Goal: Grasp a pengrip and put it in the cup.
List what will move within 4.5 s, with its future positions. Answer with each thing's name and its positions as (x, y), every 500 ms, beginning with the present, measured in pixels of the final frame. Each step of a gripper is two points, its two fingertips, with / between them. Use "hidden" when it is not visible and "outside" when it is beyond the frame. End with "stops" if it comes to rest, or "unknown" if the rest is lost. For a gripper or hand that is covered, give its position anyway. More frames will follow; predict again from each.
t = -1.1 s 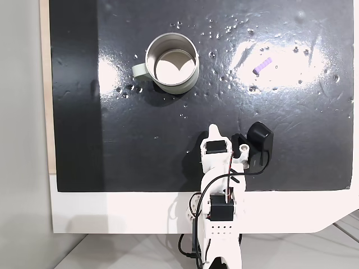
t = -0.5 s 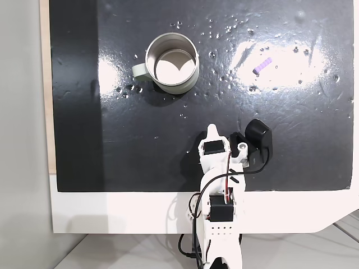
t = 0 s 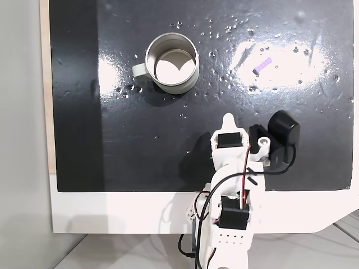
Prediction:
purple pen grip: (262, 66) (262, 66) hidden hidden hidden (261, 63) (260, 62) (244, 62) (209, 62) (174, 63)
gripper: (234, 114)/(234, 113) (255, 95)/(256, 79) (268, 84)/(264, 64) (275, 77)/(268, 60) (277, 68)/(270, 52) (268, 61)/(263, 51) (266, 58)/(266, 58) (253, 54)/(252, 54) (209, 53)/(208, 52) (179, 59)/(179, 59)

